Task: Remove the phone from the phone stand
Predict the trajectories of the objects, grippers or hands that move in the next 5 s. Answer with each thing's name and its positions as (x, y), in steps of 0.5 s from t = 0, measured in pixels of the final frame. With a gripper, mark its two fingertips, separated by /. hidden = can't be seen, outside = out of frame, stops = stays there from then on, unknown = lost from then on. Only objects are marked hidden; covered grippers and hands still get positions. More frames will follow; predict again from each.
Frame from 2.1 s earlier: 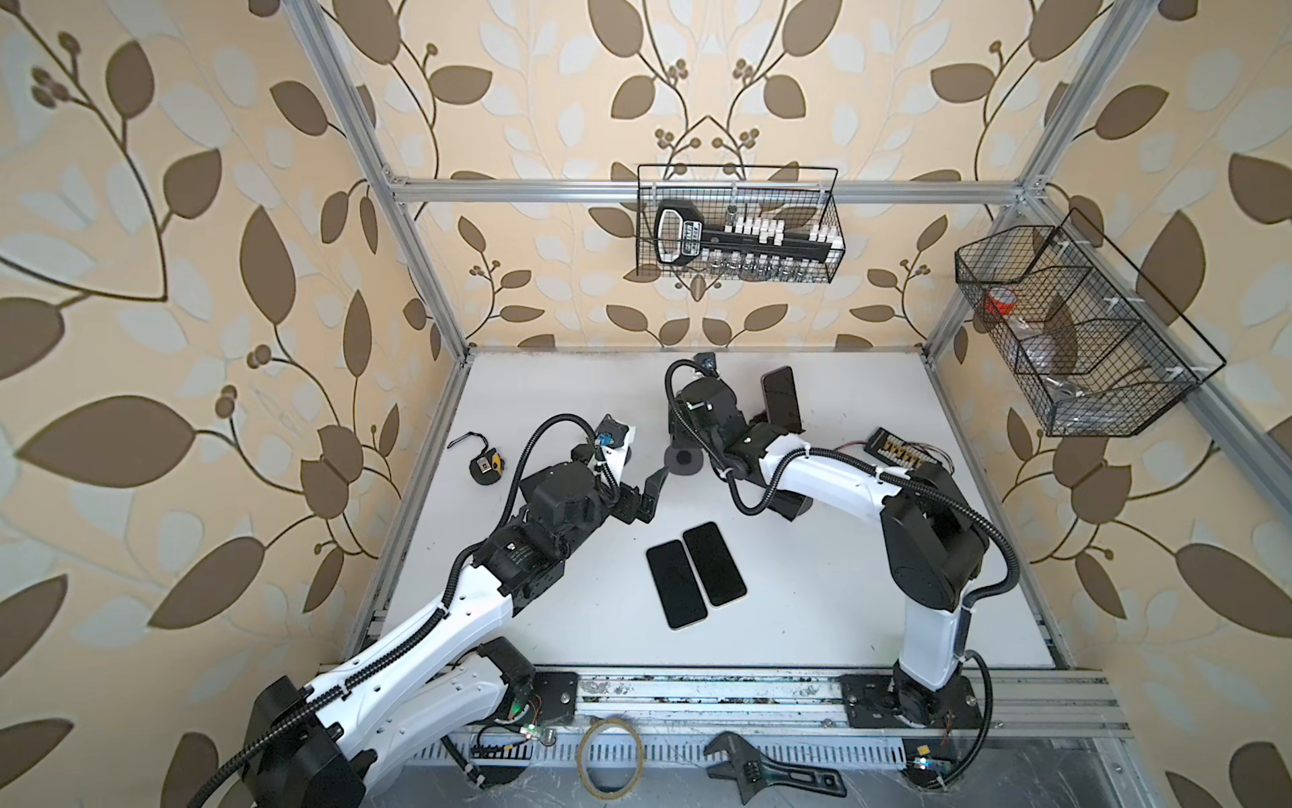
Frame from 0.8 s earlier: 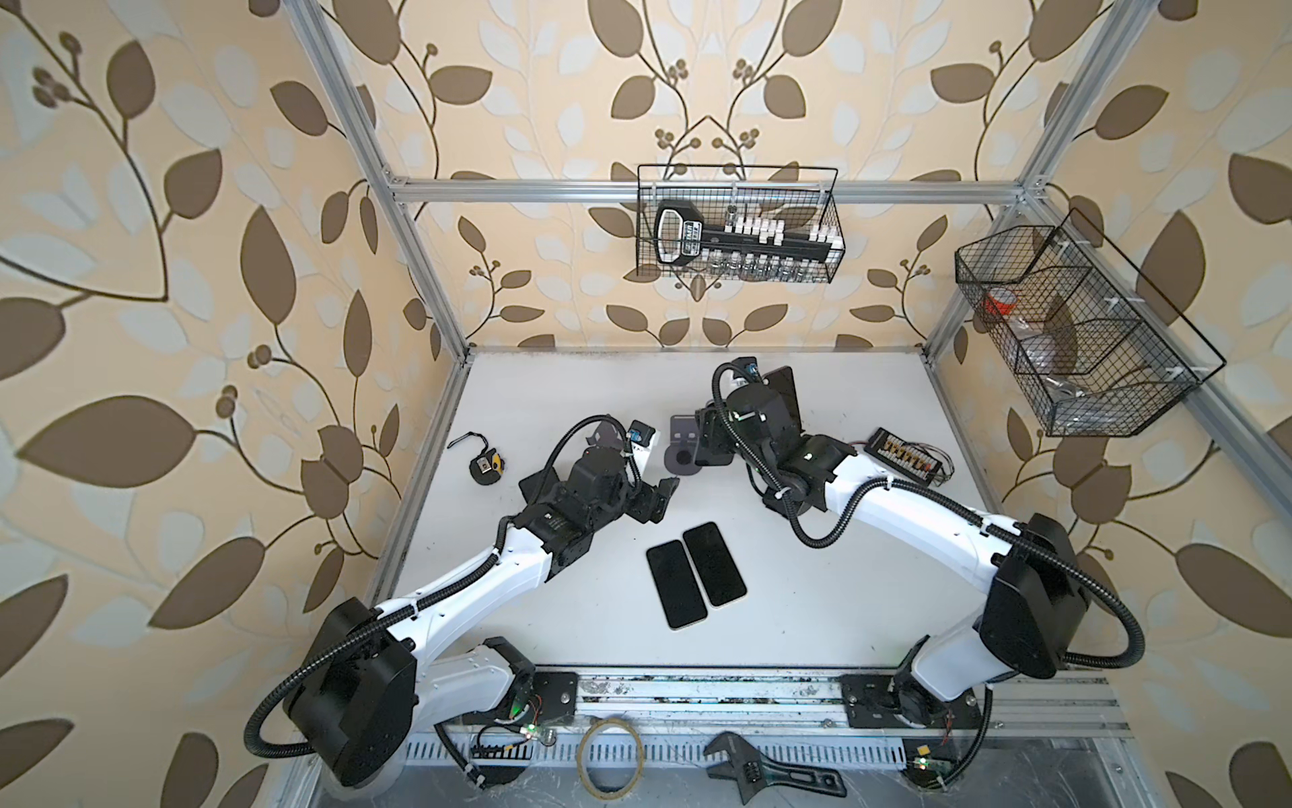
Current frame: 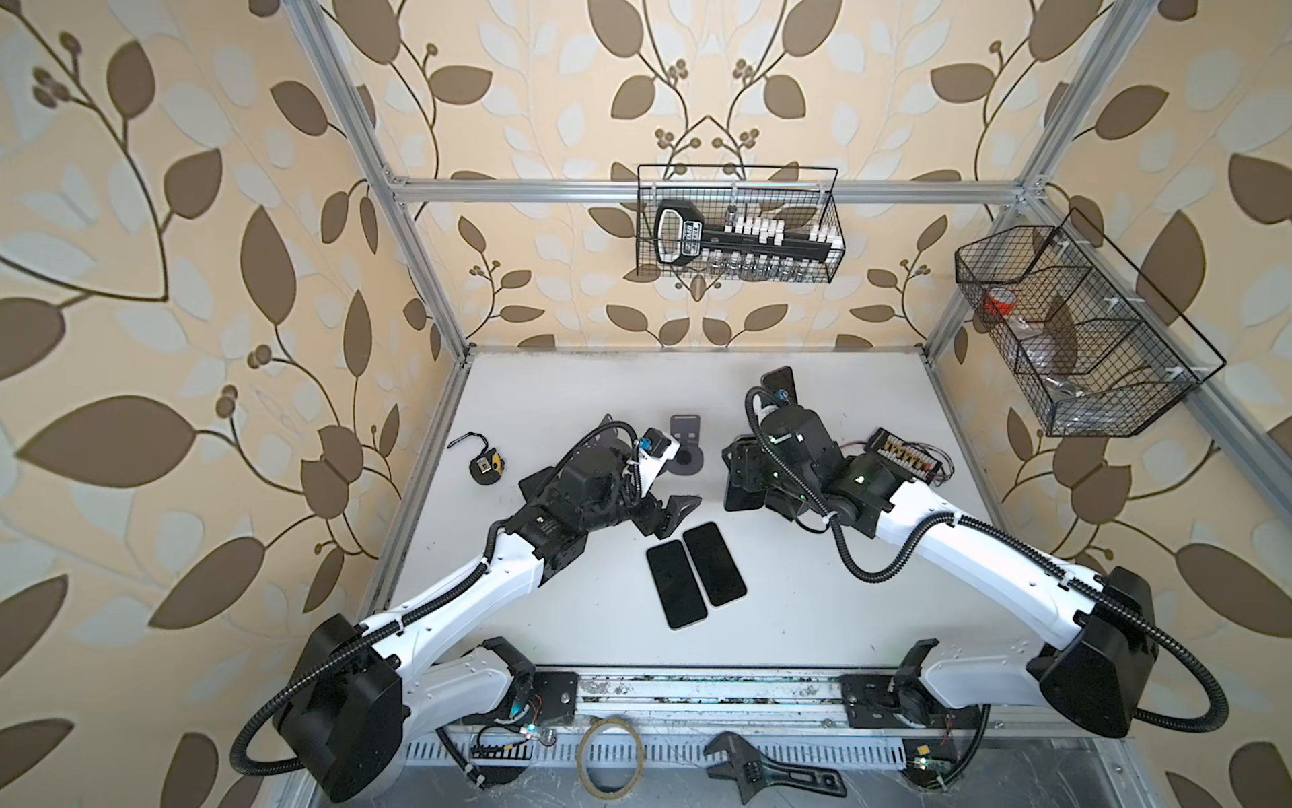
black smartphone: (745, 475) (765, 525) (779, 543) (792, 562) (805, 580) (808, 586) (810, 592) (808, 593) (810, 595) (813, 590) (811, 583)
robot's right gripper: (725, 454)/(763, 450) (742, 505)/(778, 501) (768, 542)/(805, 542) (782, 548)/(819, 557) (784, 554)/(820, 561) (784, 560)/(820, 566) (786, 568)/(823, 575) (786, 567)/(823, 575) (788, 572)/(825, 581) (794, 564)/(830, 575) (795, 556)/(832, 569)

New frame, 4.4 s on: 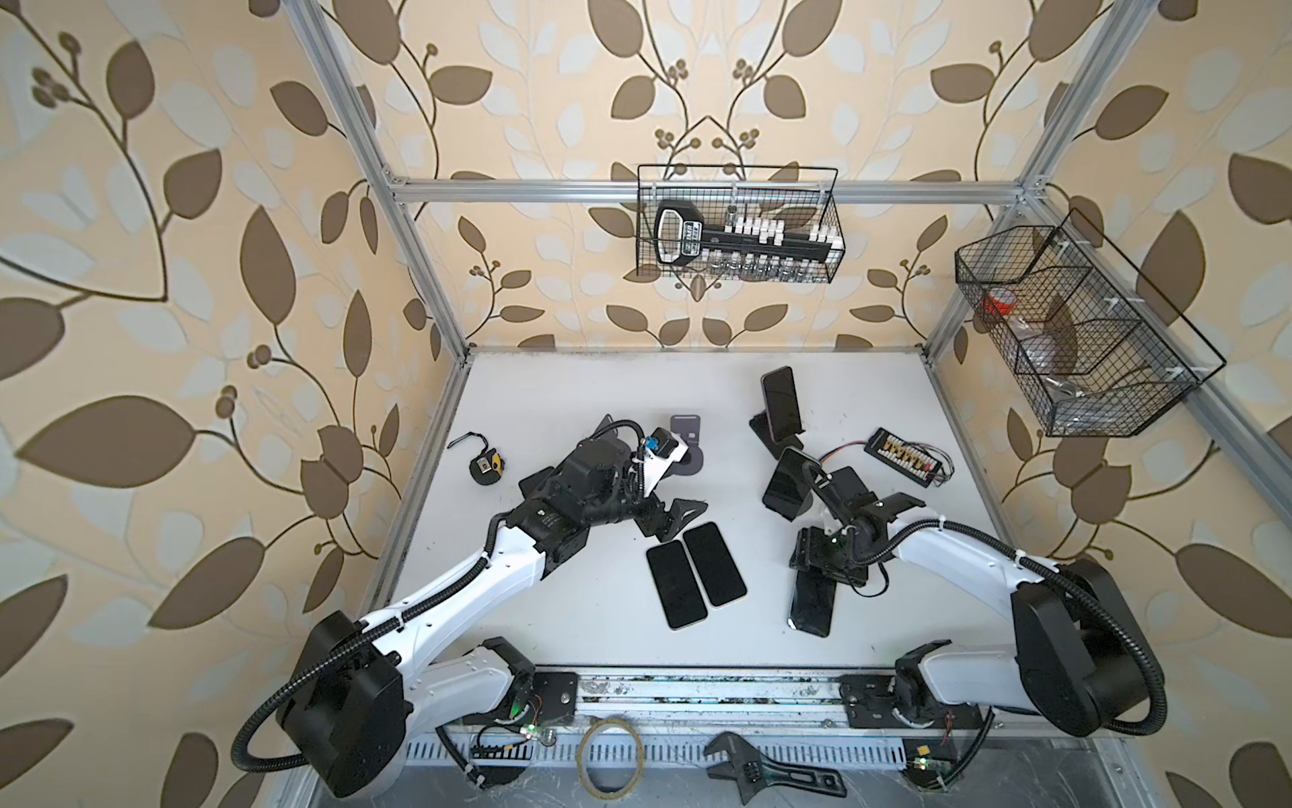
robot's right gripper: (793, 565)/(829, 577) (796, 559)/(833, 571) (795, 551)/(833, 565) (795, 550)/(834, 565) (800, 551)/(840, 567) (803, 545)/(841, 561) (803, 536)/(841, 554) (808, 536)/(843, 552) (814, 531)/(844, 544) stops

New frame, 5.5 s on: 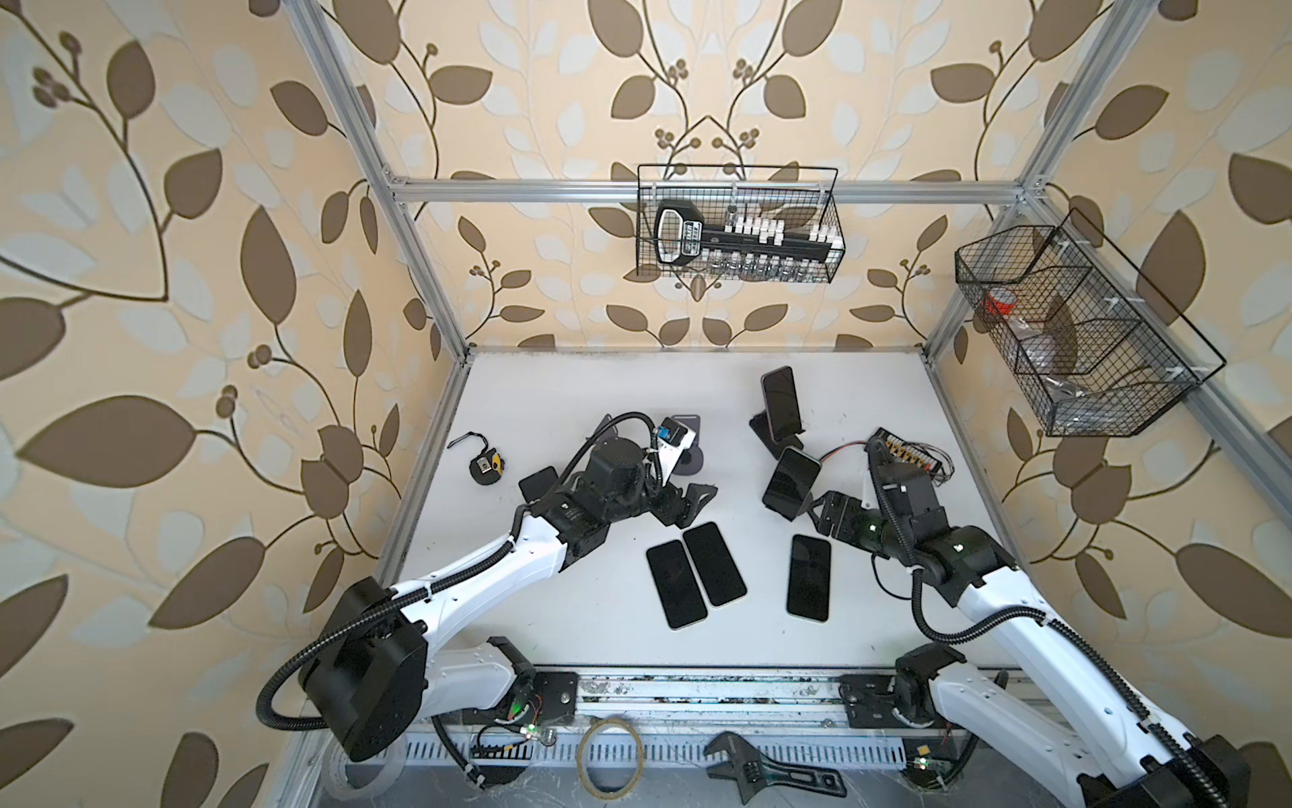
robot's left gripper: (681, 464)/(715, 490) (695, 461)/(734, 490) (727, 469)/(765, 505) (756, 475)/(790, 517) (761, 462)/(797, 501) (769, 463)/(807, 500) (774, 463)/(812, 499) stops
robot's right gripper: (809, 508)/(847, 523) (807, 489)/(853, 506) (825, 483)/(872, 500) (846, 484)/(888, 499) (826, 488)/(866, 501) (823, 490)/(864, 499) (819, 491)/(862, 497) (821, 489)/(867, 496) (824, 492)/(862, 500) (830, 490)/(862, 502) (823, 507)/(853, 521)

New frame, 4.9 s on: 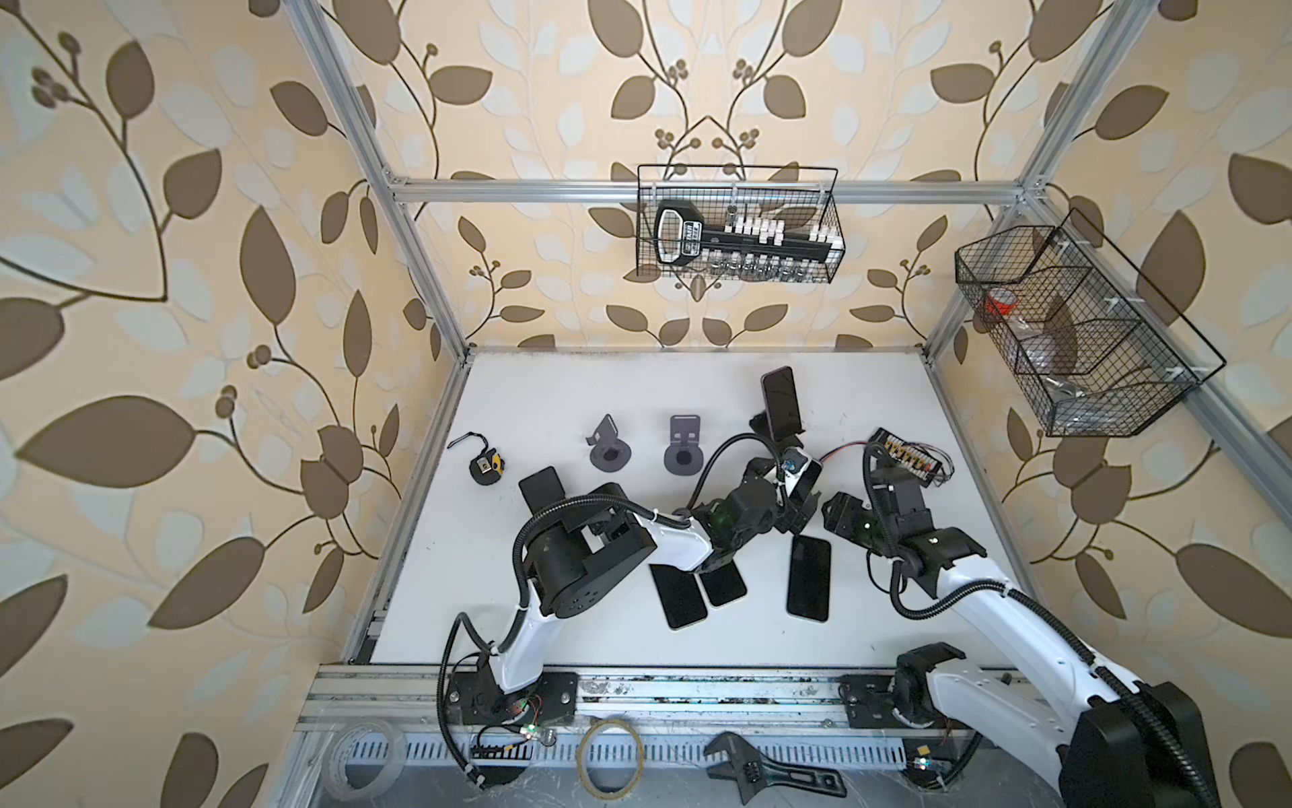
black smartphone: (791, 483) (791, 483) (791, 483) (791, 483) (791, 483) (791, 483) (791, 483) (791, 483) (789, 483) (780, 482) (760, 482)
robot's left gripper: (781, 463)/(819, 494) (783, 459)/(820, 488) (785, 461)/(817, 486) (783, 450)/(826, 480) (787, 454)/(822, 478) (788, 455)/(820, 477) (788, 454)/(821, 475) (786, 455)/(819, 477) (786, 451)/(819, 473) (772, 451)/(806, 473) (751, 451)/(786, 473)
robot's right gripper: (824, 508)/(854, 521) (821, 507)/(852, 521) (819, 509)/(851, 523) (817, 510)/(849, 524) (817, 509)/(850, 523) (818, 508)/(851, 522) (819, 508)/(852, 522) (819, 508)/(852, 522) (818, 509)/(847, 522) (811, 508)/(837, 520) (809, 493)/(832, 505)

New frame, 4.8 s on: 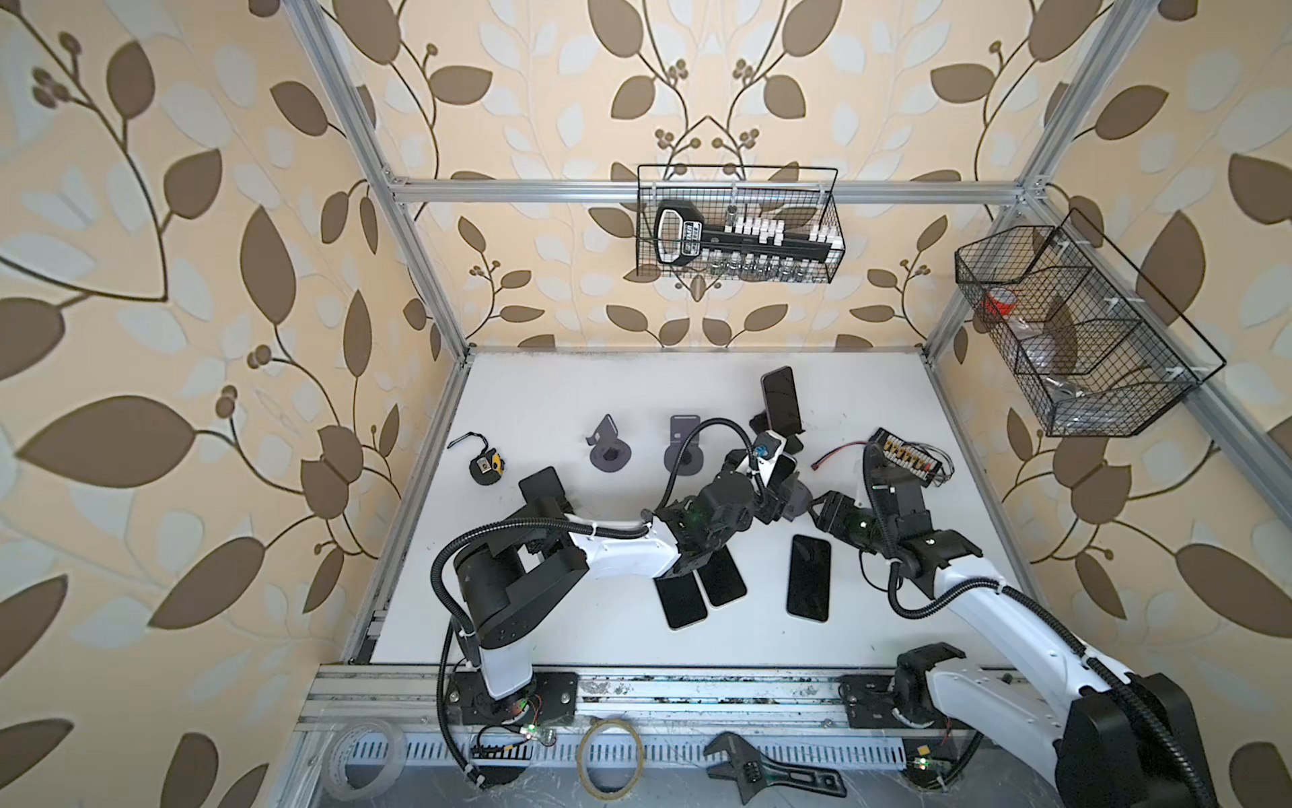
black smartphone: (769, 481) (743, 486) (708, 496) (653, 520) (619, 544) (591, 566) (579, 579) (584, 582) (595, 583) (602, 587) (608, 594)
robot's left gripper: (761, 451)/(796, 473) (733, 453)/(770, 473) (696, 462)/(735, 481) (638, 491)/(677, 506) (600, 511)/(640, 523) (573, 537)/(614, 544) (560, 553)/(600, 557) (565, 554)/(606, 558) (578, 557)/(618, 561) (588, 560)/(627, 565) (594, 564)/(633, 571)
robot's right gripper: (808, 505)/(833, 518) (803, 478)/(826, 489) (772, 485)/(794, 494) (719, 493)/(744, 500) (688, 497)/(715, 503) (681, 502)/(709, 508) (675, 511)/(703, 516) (672, 514)/(701, 519) (664, 527)/(693, 530) stops

